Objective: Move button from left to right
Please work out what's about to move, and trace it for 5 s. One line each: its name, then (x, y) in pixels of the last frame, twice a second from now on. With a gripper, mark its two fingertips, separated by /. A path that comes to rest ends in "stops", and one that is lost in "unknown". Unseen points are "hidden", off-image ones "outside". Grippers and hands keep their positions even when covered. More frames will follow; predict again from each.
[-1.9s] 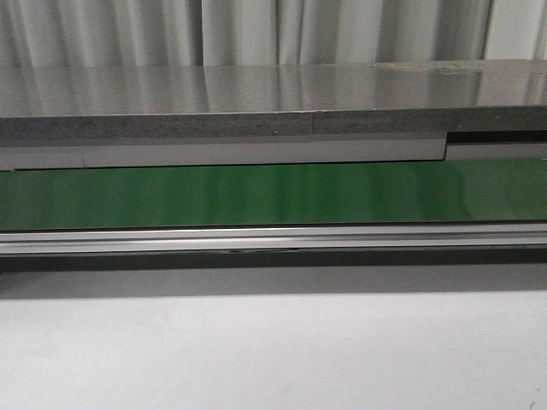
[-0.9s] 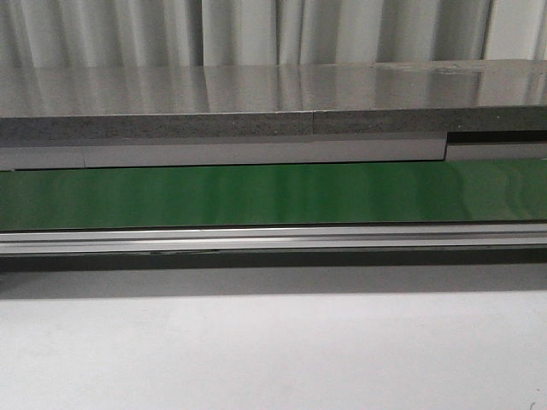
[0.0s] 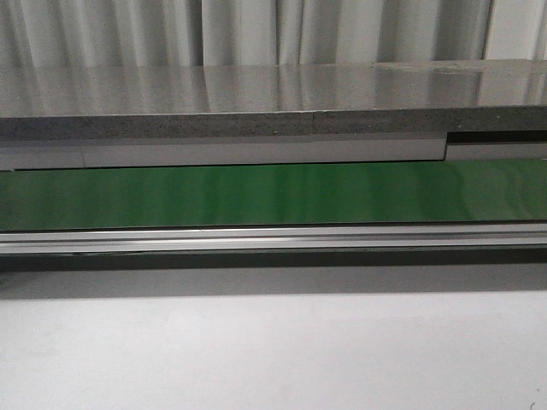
yellow and black push button: hidden hidden hidden (13, 179) (28, 183) (57, 186) (94, 186) (133, 185) (175, 184) (216, 184) (255, 183)

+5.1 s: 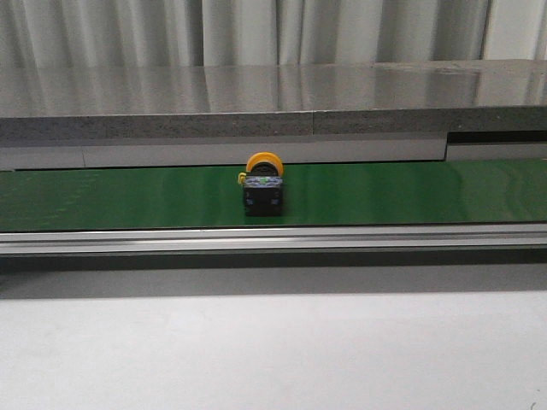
yellow and black push button: (263, 183) (302, 182) (337, 181) (372, 181) (405, 181) (436, 182) (497, 117) hidden hidden hidden hidden
robot's right gripper: outside outside outside (448, 105)/(516, 114) (390, 150)/(451, 154) (402, 192)/(443, 189) (429, 149)/(463, 146) outside outside outside outside

